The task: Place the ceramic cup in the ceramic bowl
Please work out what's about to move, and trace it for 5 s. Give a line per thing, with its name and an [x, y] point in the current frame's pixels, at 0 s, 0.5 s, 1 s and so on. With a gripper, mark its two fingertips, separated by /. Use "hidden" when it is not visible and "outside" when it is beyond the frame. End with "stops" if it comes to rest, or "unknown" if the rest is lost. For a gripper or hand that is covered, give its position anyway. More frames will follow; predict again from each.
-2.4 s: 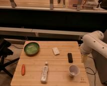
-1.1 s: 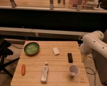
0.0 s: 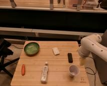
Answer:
robot's right gripper: [81, 65]/[78, 53] [80, 67]/[76, 54] [79, 69]/[75, 56] [78, 71]/[73, 58] [77, 72]/[72, 59] [76, 72]/[71, 60] [76, 73]/[71, 60] [75, 73]/[71, 61] [75, 73]/[71, 61] [75, 74]/[70, 62] [75, 75]/[70, 63]

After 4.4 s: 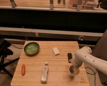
white cup: [74, 71] [74, 71] [75, 71] [75, 72] [75, 73] [76, 71] [76, 69] [76, 67] [77, 65] [77, 63] [76, 61]
robot's right gripper: [75, 74]/[70, 62] [75, 75]/[70, 63] [75, 75]/[70, 63] [74, 74]/[71, 65] [73, 71]/[72, 68] [72, 67]/[72, 66] [72, 65]/[72, 65] [74, 64]/[74, 63] [75, 62]/[74, 62] [74, 60]/[74, 59] [74, 60]/[74, 59]

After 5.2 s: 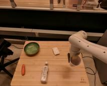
white cup: [75, 61] [74, 59] [71, 57] [68, 54] [65, 51] [61, 49] [57, 46] [54, 45] [51, 43] [49, 41] [47, 40]
robot's right gripper: [72, 59]/[72, 58] [71, 57]/[71, 56] [69, 55]/[69, 54] [66, 52]/[66, 52] [62, 49]/[61, 49] [59, 47]/[58, 47] [54, 45]/[53, 45] [51, 43]/[50, 43] [48, 41]/[48, 41] [46, 41]/[45, 40] [44, 40]/[44, 39]

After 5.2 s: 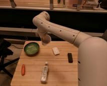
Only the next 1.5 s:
white cup: [46, 40] [44, 39] [43, 40] [41, 40]
robot's right gripper: [44, 39]/[43, 39] [42, 39]/[42, 39] [40, 40]/[40, 39] [39, 40]/[38, 40]

